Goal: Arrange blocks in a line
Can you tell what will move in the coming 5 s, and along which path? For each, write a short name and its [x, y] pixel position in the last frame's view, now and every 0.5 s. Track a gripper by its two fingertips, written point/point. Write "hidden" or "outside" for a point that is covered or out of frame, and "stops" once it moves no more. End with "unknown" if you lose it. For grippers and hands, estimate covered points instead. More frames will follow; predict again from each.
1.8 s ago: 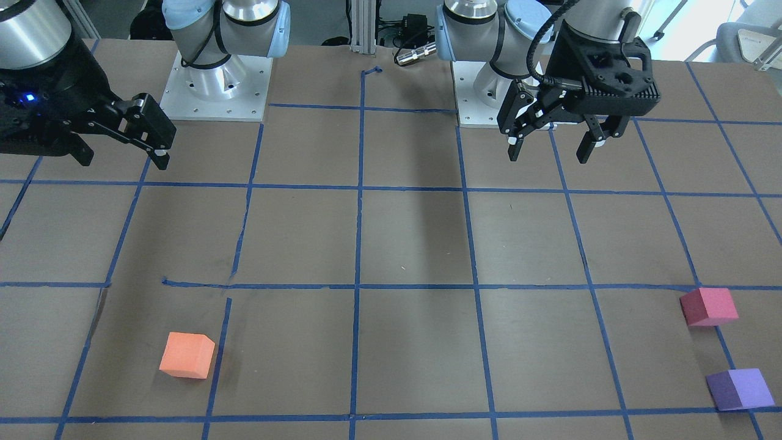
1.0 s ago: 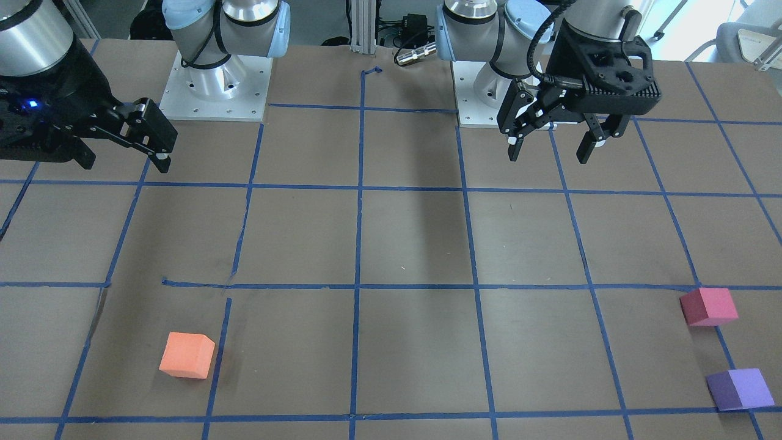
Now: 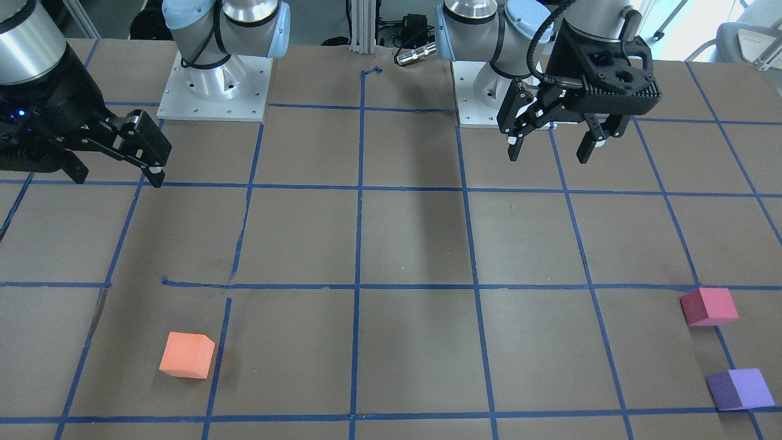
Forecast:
orange block: [187, 354] [187, 354] [187, 354] [187, 354] [187, 354] [214, 349] [247, 342] [333, 332] [376, 331] [405, 332] [418, 332]
robot's right gripper: [158, 182]/[87, 178] [155, 228]/[84, 224] [172, 338]/[111, 334] [196, 363]/[144, 358] [209, 358]/[162, 354] [205, 357]/[174, 353] [255, 338]/[222, 335] [351, 321]/[320, 316] [420, 329]/[391, 324] [436, 333]/[408, 328] [436, 336]/[397, 330]

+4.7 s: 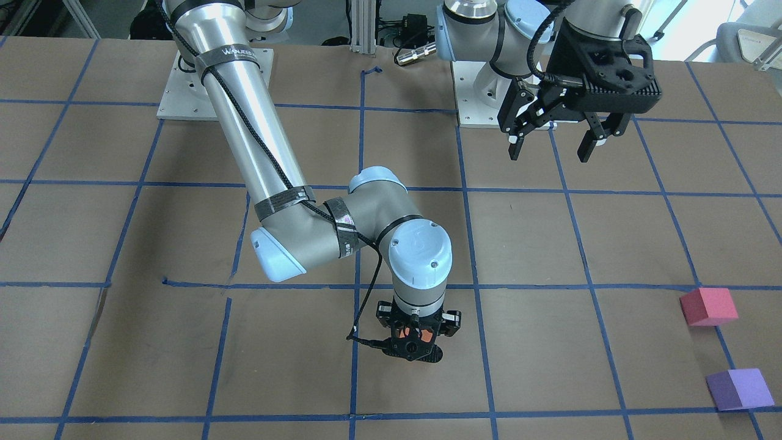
orange block: [418, 332] [418, 332] [418, 332] [418, 332] [418, 332] [418, 332] [418, 332] [418, 332] [418, 332] [438, 337] [469, 344]
robot's left gripper: [577, 159]/[515, 157] [577, 159]/[514, 157] [576, 159]/[514, 157] [573, 161]/[511, 159] [571, 165]/[510, 162] [575, 192]/[514, 190] [520, 278]/[465, 276] [457, 337]/[406, 336] [439, 342]/[392, 338] [427, 336]/[392, 333] [447, 339]/[419, 338]
robot's right gripper: [432, 334]/[404, 330] [437, 338]/[390, 332] [339, 336]/[284, 330] [169, 272]/[104, 261] [180, 172]/[108, 166] [216, 168]/[147, 164] [214, 171]/[146, 167] [205, 171]/[138, 166] stops

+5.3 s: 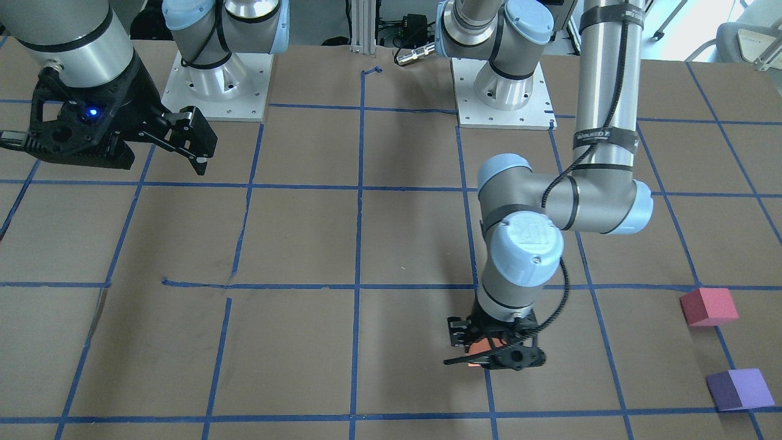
orange block: [486, 348] [595, 342] [704, 336] [737, 339] [748, 344] [750, 341] [751, 339] [746, 339] [740, 341] [733, 343] [727, 346]
robot's left gripper: [495, 345]/[466, 347] [609, 346]/[583, 350] [702, 333]/[674, 334] [756, 339]/[726, 337] [750, 344]/[722, 343] [751, 339]/[724, 339] [754, 338]/[727, 338] [749, 339]/[722, 339] [741, 342]/[715, 342] [734, 344]/[709, 344] [728, 348]/[704, 348]

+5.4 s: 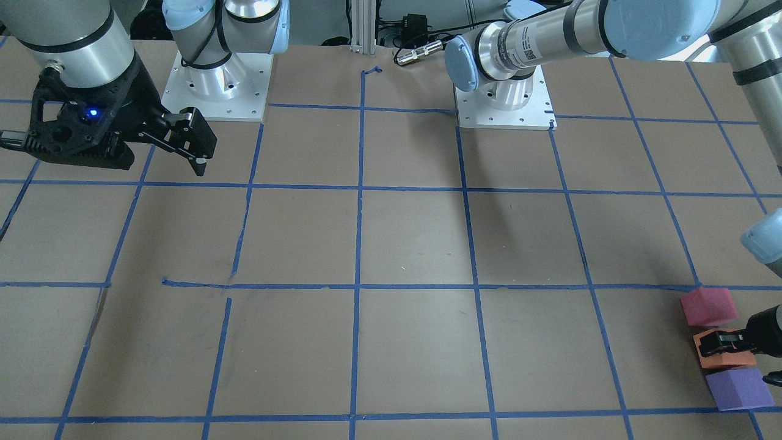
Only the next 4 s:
robot's left gripper: [726, 352]/[702, 352] [737, 351]/[700, 351] [757, 341]/[712, 341] [777, 280]/[728, 277] [720, 229]/[664, 229] [620, 207]/[559, 211] [583, 198]/[522, 201] [574, 190]/[514, 193] [573, 189]/[513, 191]

